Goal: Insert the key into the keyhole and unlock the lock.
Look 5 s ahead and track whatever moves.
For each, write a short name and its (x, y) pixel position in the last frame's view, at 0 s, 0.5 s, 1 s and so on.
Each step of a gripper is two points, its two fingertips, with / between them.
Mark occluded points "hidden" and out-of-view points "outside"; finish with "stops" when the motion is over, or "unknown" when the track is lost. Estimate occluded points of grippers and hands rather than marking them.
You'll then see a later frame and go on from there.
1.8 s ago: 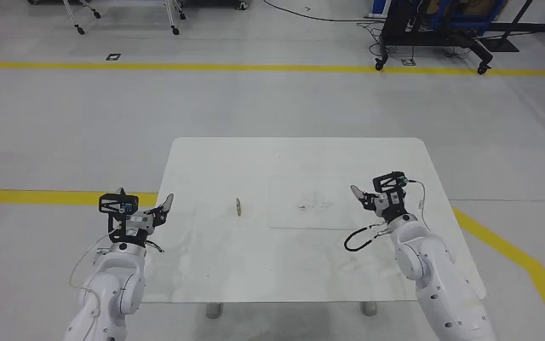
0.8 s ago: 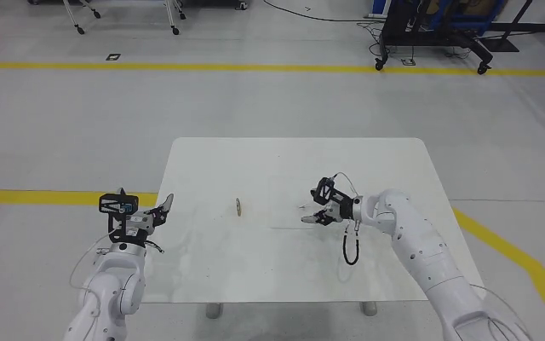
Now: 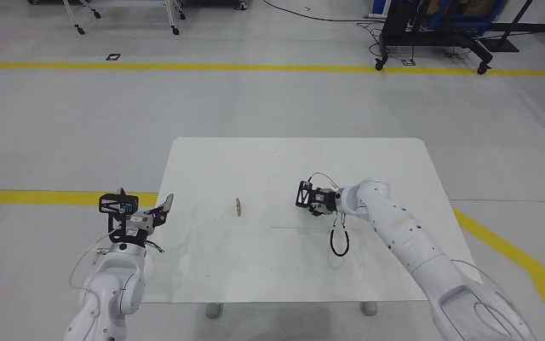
small silver key: (301, 207) hidden (302, 205) (302, 205) (298, 207) (297, 207) (299, 210) (297, 202) (296, 193) (295, 189) (291, 188)
robot's left gripper: (122, 190)/(177, 197) (122, 190)/(177, 197) (122, 190)/(177, 197) (170, 190)/(218, 211) (200, 189)/(240, 221) (252, 192)/(281, 231) (256, 197)/(284, 232) (256, 195)/(284, 229) (221, 173)/(263, 198) (201, 175)/(239, 196) (217, 183)/(232, 195)
robot's right gripper: (300, 205)/(301, 200) (300, 201)/(300, 201) (301, 204)/(301, 204) (301, 204)/(301, 204) (297, 208)/(297, 207) (295, 209)/(295, 209) (297, 211)/(297, 210) (295, 209)/(296, 208) (293, 199)/(293, 199) (294, 188)/(294, 187) (294, 187)/(294, 187)

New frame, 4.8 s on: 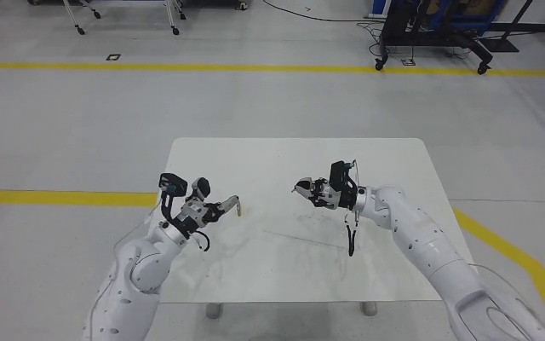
small silver key: (295, 189) (285, 185) (278, 177) (268, 192) (261, 198) (259, 198) (258, 199) (259, 204) (265, 224) (269, 226) (275, 218)
robot's left gripper: (207, 181)/(240, 200) (232, 190)/(228, 196) (246, 197)/(240, 204) (254, 199)/(254, 205) (259, 200)/(260, 202) (259, 198)/(259, 199) (257, 197)/(257, 197) (257, 204)/(257, 204) (265, 224)/(265, 224) stops
robot's right gripper: (294, 187)/(294, 187) (286, 183)/(286, 183) (286, 165)/(286, 165) (270, 185)/(270, 185) (263, 194)/(263, 194) (260, 195)/(260, 195) (259, 197)/(259, 197) (266, 202)/(266, 199) (276, 226)/(276, 218) (269, 227)/(270, 224) (269, 226)/(269, 226)

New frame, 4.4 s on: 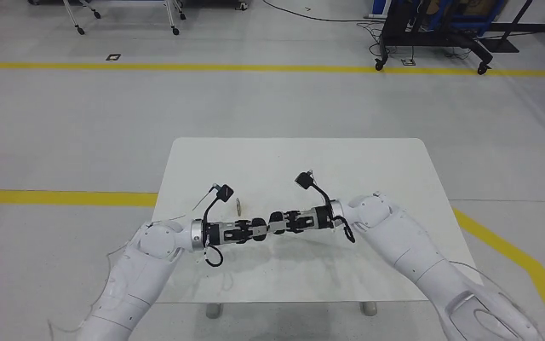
small silver key: (267, 228) (274, 219) (280, 211) (286, 203) (286, 204) (286, 204) (286, 204) (286, 204) (286, 204) (287, 197) (287, 189)
robot's left gripper: (269, 228)/(269, 228) (268, 226)/(268, 226) (267, 224)/(268, 226) (243, 204)/(250, 213) (217, 199)/(248, 219) (219, 201)/(249, 215) (235, 203)/(235, 203) (238, 204)/(239, 204) (229, 199)/(247, 208) (235, 201)/(236, 201) (239, 199)/(240, 199)
robot's right gripper: (269, 228)/(269, 225) (269, 226)/(269, 226) (271, 223)/(271, 223) (289, 201)/(289, 201) stops

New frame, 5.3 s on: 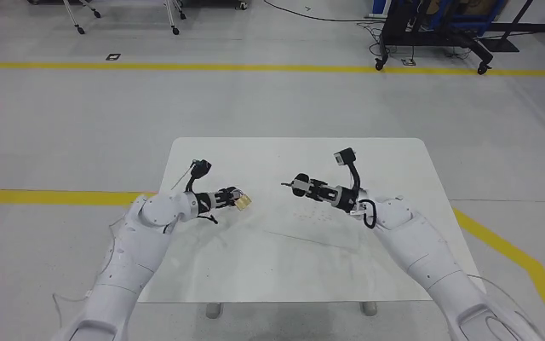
brass padlock: (242, 200) (246, 193) (255, 186) (266, 178) (273, 171) (274, 167) (271, 164) (271, 163) (270, 162) (273, 165) (276, 172)
small silver key: (288, 184) (288, 176) (291, 168) (301, 161) (308, 158) (302, 163) (288, 170) (283, 169) (280, 173) (292, 164) (290, 163)
robot's left gripper: (241, 193)/(241, 193) (242, 193)/(242, 193) (265, 178)/(265, 177) (270, 181)/(270, 181) (276, 167)/(276, 166) (276, 162)/(276, 161) (271, 159)/(271, 158) (273, 160)/(273, 160) (268, 157)/(268, 156) (271, 157)/(271, 157) (283, 168)/(283, 167)
robot's right gripper: (292, 183)/(292, 183) (293, 178)/(293, 178) (298, 164)/(298, 164) (301, 161)/(301, 161) (312, 158)/(312, 158) (312, 160)/(312, 160) (290, 170)/(290, 170) (284, 171)/(284, 171) (281, 174)/(281, 174) (293, 167)/(293, 167) (292, 164)/(292, 164)

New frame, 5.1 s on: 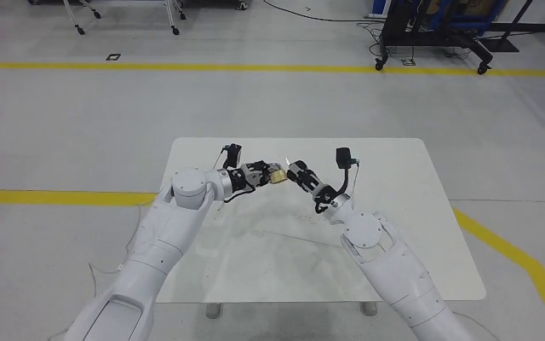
brass padlock: (277, 174) (271, 166) stops
small silver key: (289, 164) (282, 175) stops
robot's left gripper: (282, 167)/(282, 167) (274, 160)/(274, 159) (271, 157)/(271, 157) (272, 157)/(272, 157) (272, 157)/(272, 157) (274, 158)/(274, 158) stops
robot's right gripper: (290, 165)/(290, 165) (283, 175)/(283, 176) (277, 182)/(277, 182) (281, 177)/(281, 178) stops

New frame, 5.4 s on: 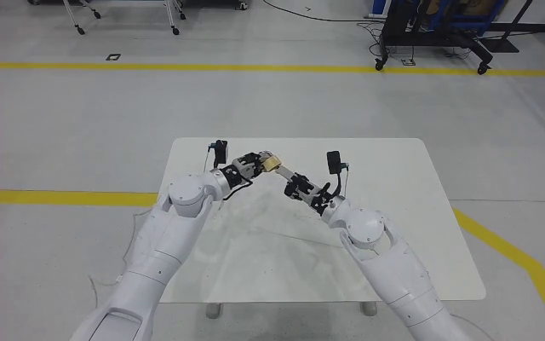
robot's right gripper: (279, 167)/(289, 186) (279, 167)/(274, 191) (275, 170)/(274, 173) (278, 168)/(277, 171) (280, 172)/(280, 172) (283, 170)/(283, 171) (284, 172)/(284, 173) (287, 173)/(287, 173) (294, 159)/(284, 183) (293, 162)/(282, 184) (288, 170)/(284, 183)

